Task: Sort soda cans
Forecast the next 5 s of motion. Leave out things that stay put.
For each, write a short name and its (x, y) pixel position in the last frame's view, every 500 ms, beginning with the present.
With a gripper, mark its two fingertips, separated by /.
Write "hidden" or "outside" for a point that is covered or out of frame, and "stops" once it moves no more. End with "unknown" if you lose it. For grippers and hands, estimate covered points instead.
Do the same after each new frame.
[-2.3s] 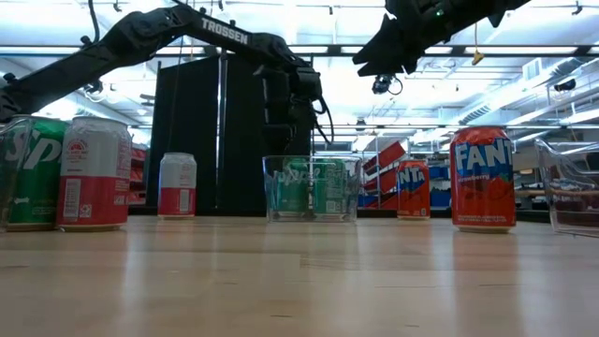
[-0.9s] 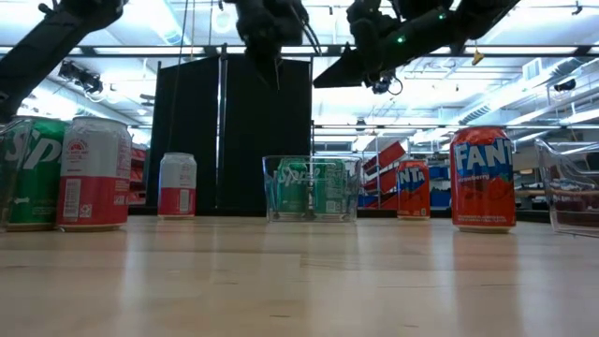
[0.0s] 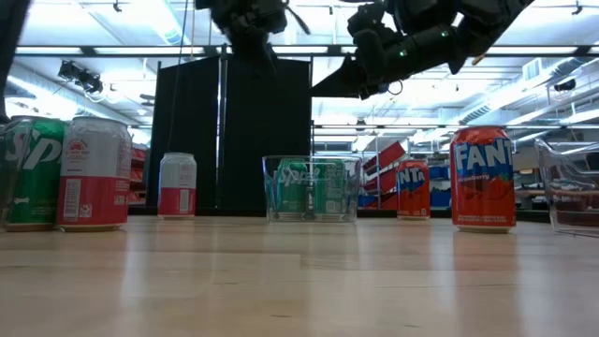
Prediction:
robot's left gripper: (273, 78)/(273, 78) (183, 87)/(183, 87) (125, 85)/(125, 85) (70, 70)/(70, 69) (68, 88)/(63, 81) (59, 116)/(46, 106) (45, 124)/(38, 113) (84, 74)/(83, 63) (82, 82)/(81, 77) (45, 118)/(46, 107) (39, 126)/(39, 116)
robot's right gripper: (310, 93)/(310, 93) (307, 85)/(307, 85) (305, 79)/(305, 79) (305, 79)/(305, 80) (305, 80)/(305, 80) (305, 80)/(305, 80) (305, 81)/(306, 81) (305, 80)/(305, 81) (306, 82)/(306, 82) (306, 83)/(306, 84) (307, 86)/(307, 87)

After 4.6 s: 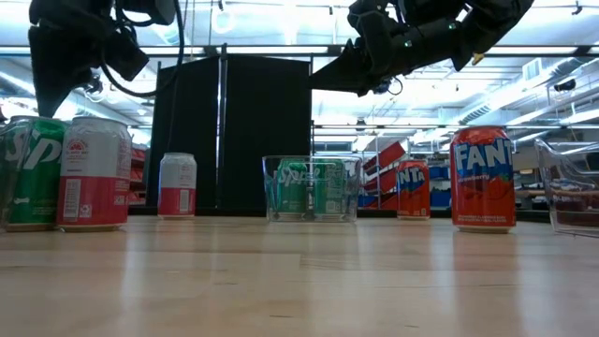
green Sprite can: (36, 173) (32, 172) (34, 172) (30, 172) (25, 172) (22, 172) (15, 172) stops
robot's left gripper: (45, 119)/(45, 110) (35, 130)/(34, 119) (65, 125)/(62, 115) (50, 131)/(48, 120) (44, 135)/(44, 125) (42, 132)/(39, 125) (51, 130)/(51, 128) (56, 82)/(60, 80) (23, 106)/(28, 103) outside/(16, 103) outside/(10, 115)

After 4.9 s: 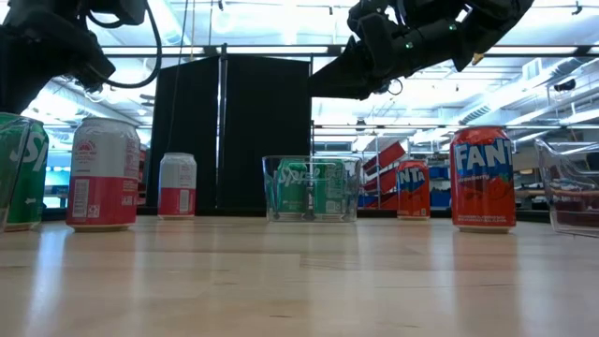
green Sprite can: (15, 172) (21, 172) (49, 173) (45, 173) (36, 172) (30, 175) (37, 189) (40, 200) (40, 200) (58, 201) (107, 201)
pink and white can: (104, 175) (104, 175) (104, 175) (104, 175) (104, 175) (104, 175) (104, 175) (104, 175) (105, 175) (121, 176) (162, 178)
robot's left gripper: outside/(11, 114) (23, 126)/(36, 119) (81, 133)/(91, 132) (79, 132)/(90, 131) (58, 128)/(65, 126) (55, 126)/(56, 126) (51, 126)/(51, 126) (57, 123)/(58, 122) (51, 158)/(63, 158) (64, 190)/(76, 187) (137, 184)/(152, 182)
robot's right gripper: (307, 84)/(309, 92) (307, 83)/(309, 93) (306, 81)/(308, 91) (306, 81)/(308, 91) (306, 80)/(308, 91) (306, 82)/(308, 90) (304, 72)/(305, 79) (301, 50)/(300, 57) (302, 50)/(300, 61) stops

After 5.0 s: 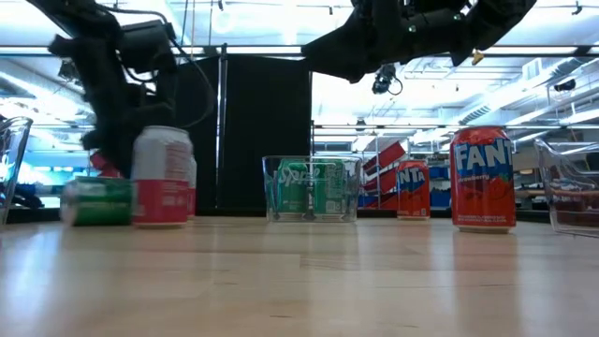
green Sprite can: (107, 201) (168, 201) (167, 201) (174, 202) (179, 202) (184, 202) (189, 202) (215, 175) (258, 106) (294, 135) (302, 173)
pink and white can: (162, 178) (216, 177) (223, 175) (196, 172) (180, 170) (171, 170) (166, 169) stops
robot's left gripper: (137, 184)/(152, 182) (210, 188)/(218, 181) (211, 146)/(211, 141) (135, 140)/(135, 140) (108, 186)/(108, 186) (133, 190)/(133, 190) (142, 190)/(142, 190) (172, 148)/(172, 148) (187, 88)/(187, 88) (192, 92)/(192, 92) (196, 91)/(196, 91)
robot's right gripper: (301, 53)/(301, 65) (304, 63)/(303, 74) (288, 85)/(288, 97) (248, 158)/(248, 158) (239, 149)/(242, 149) (223, 177)/(235, 178) (215, 208)/(226, 204) (238, 173)/(245, 174) (285, 76)/(289, 81) (312, 121)/(311, 117) (316, 155)/(310, 149)

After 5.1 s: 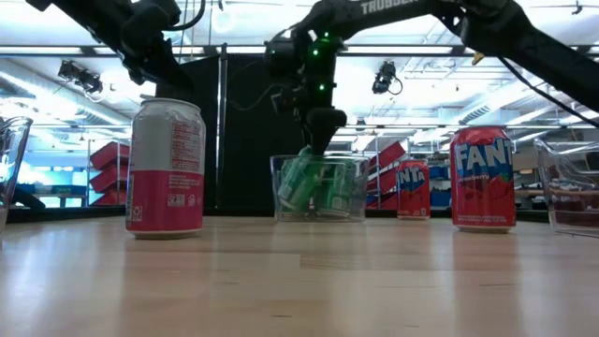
green Sprite can: (302, 180) (291, 183) (289, 186) stops
clear plastic bin: (320, 189) (303, 189) (294, 189) stops
green Sprite can: (337, 188) (328, 188) (321, 188) stops
robot's left gripper: (196, 91)/(196, 91) (195, 98)/(195, 98) (196, 97)/(196, 97) (196, 96)/(196, 96) (200, 92)/(200, 92) (211, 86)/(211, 86) (218, 51)/(218, 51) (201, 31)/(201, 31) (177, 41)/(177, 41) stops
robot's right gripper: (316, 160)/(310, 154) (298, 160)/(295, 154) (277, 151)/(278, 144) (277, 122)/(277, 118) (231, 108)/(231, 109) (228, 115)/(228, 115) (243, 85)/(243, 85) (178, 36)/(195, 57) (143, 73)/(192, 101) (139, 112)/(188, 135) (143, 108)/(179, 127)

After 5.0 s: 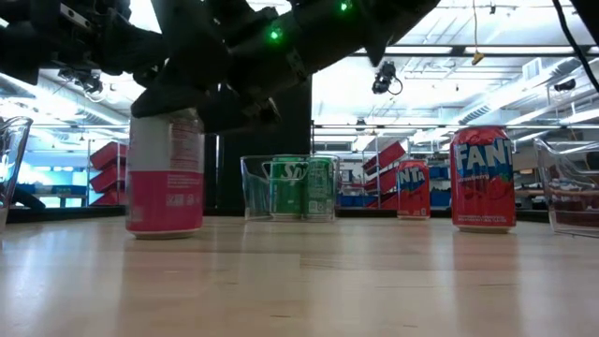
pink and white can: (166, 169) (306, 79) (452, 36) (536, 63) (566, 86) (580, 101) (566, 129) (516, 147) (496, 154) (501, 163) (507, 172)
red Fanta can: (483, 180) (483, 180) (483, 180) (483, 180) (483, 180) (483, 180) (477, 180) (448, 180) (429, 181) (425, 181) (422, 181)
clear plastic bin: (573, 188) (573, 188) (573, 188) (573, 188) (573, 188) (574, 188) (564, 188) (543, 186) (533, 185) stops
robot's right gripper: (143, 108)/(179, 127) outside/(304, 6) outside/(444, 13) (500, 27)/(520, 40) (526, 46)/(545, 55) (550, 37)/(558, 47) (527, 110)/(549, 103) (470, 87)/(492, 94) (456, 134)/(488, 136) (480, 143)/(529, 140) (462, 103)/(505, 100)

